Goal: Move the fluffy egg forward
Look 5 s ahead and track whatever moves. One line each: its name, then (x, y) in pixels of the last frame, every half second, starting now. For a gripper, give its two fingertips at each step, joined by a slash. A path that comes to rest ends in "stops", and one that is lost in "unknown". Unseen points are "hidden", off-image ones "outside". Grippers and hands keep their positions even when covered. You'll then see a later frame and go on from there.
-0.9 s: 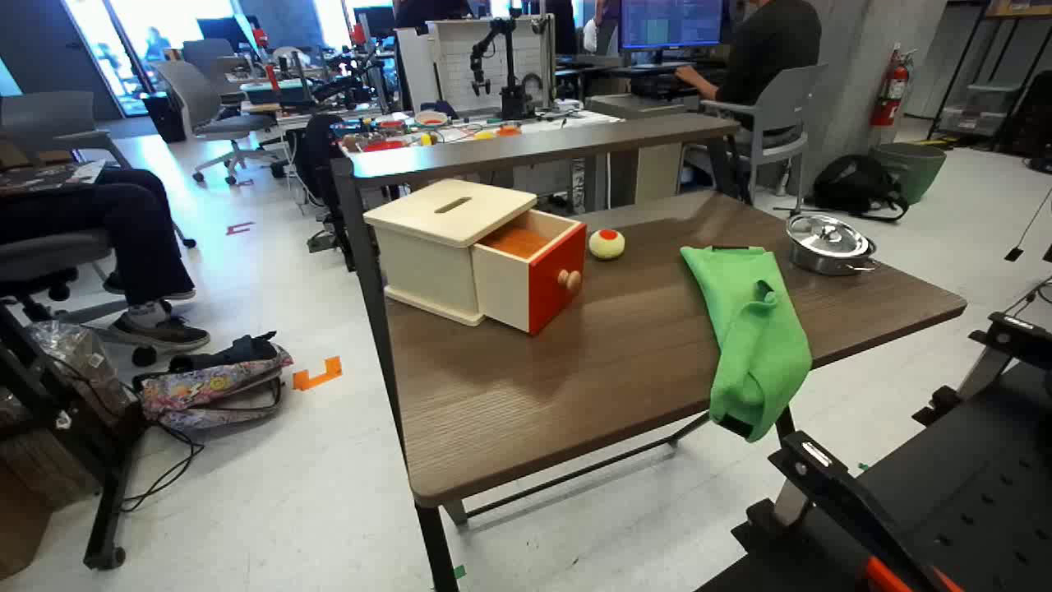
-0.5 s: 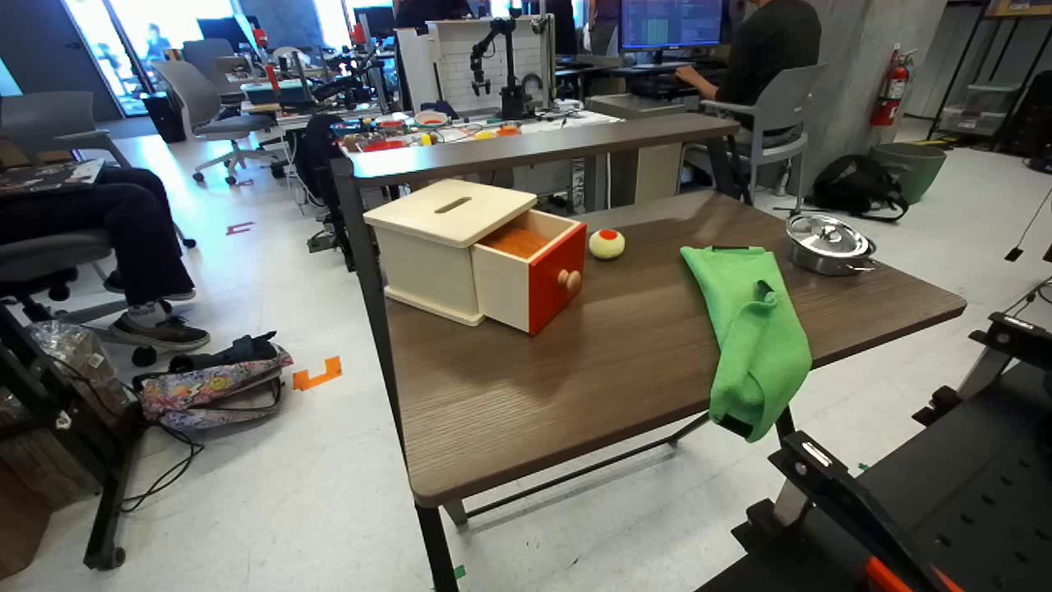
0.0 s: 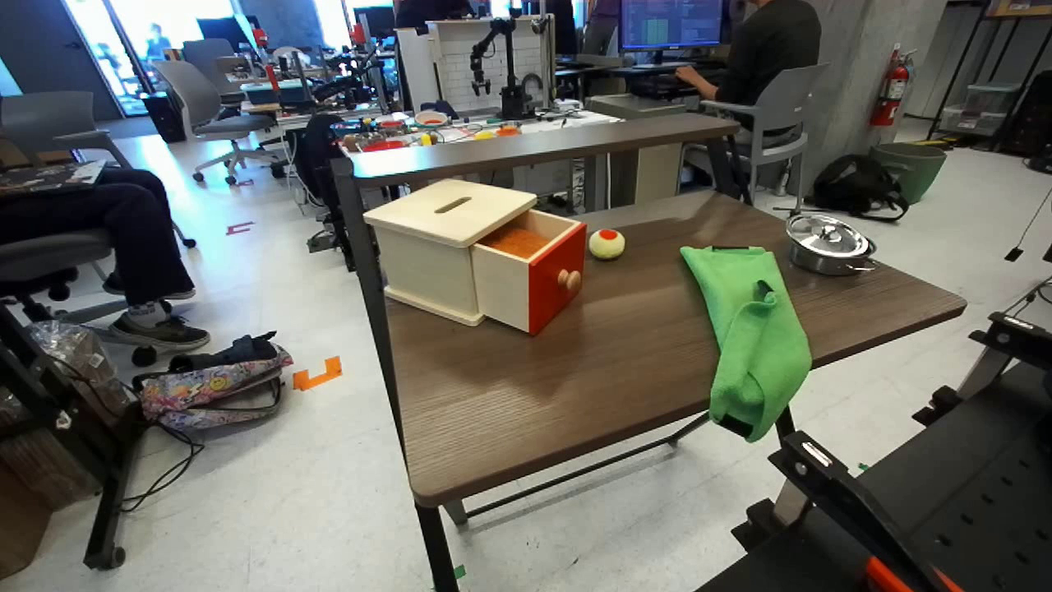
fluffy pale yellow egg with red spot: (607, 243) (607, 243) (607, 243) (607, 243) (607, 243) (607, 243) (607, 243) (606, 236) (604, 223) (612, 227) (649, 297)
gripper: outside (895, 11)/outside (750, 141)/(663, 127) (683, 191)/(618, 177) (646, 211)/(587, 197) (638, 232)/(580, 224) (621, 245)/(593, 242) (607, 235)/(601, 234) (596, 205)/(589, 204) (617, 221)/(608, 221) (662, 300)/(650, 301)

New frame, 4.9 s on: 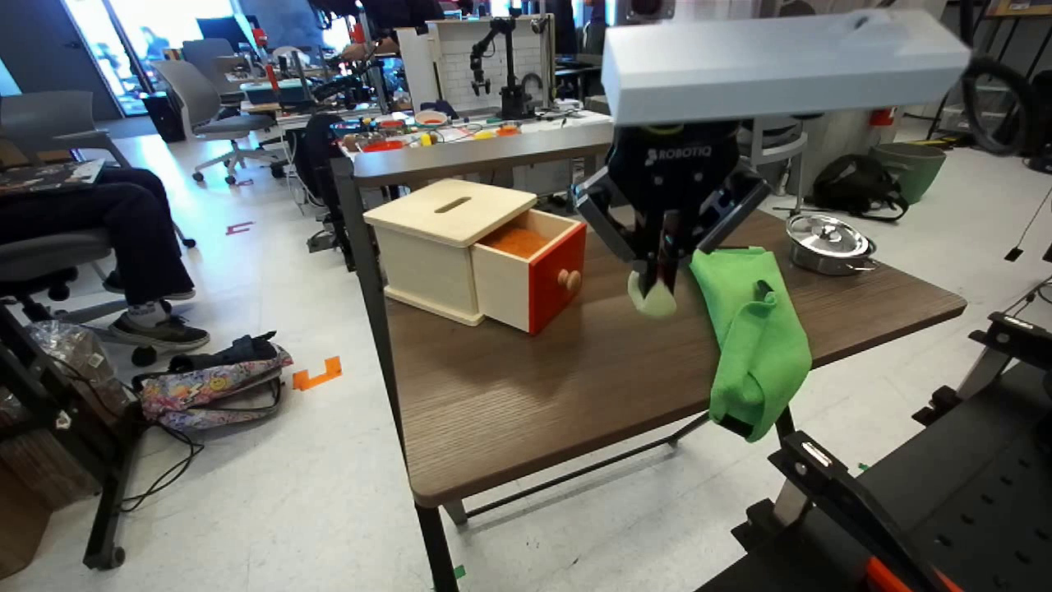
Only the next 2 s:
fluffy pale yellow egg with red spot: (653, 293) (629, 324) (610, 347) (608, 363) (607, 362)
gripper: (660, 289)/(649, 290) (639, 324)/(628, 325) (616, 346)/(606, 347) (626, 360)/(594, 366) (639, 327)/(554, 340)

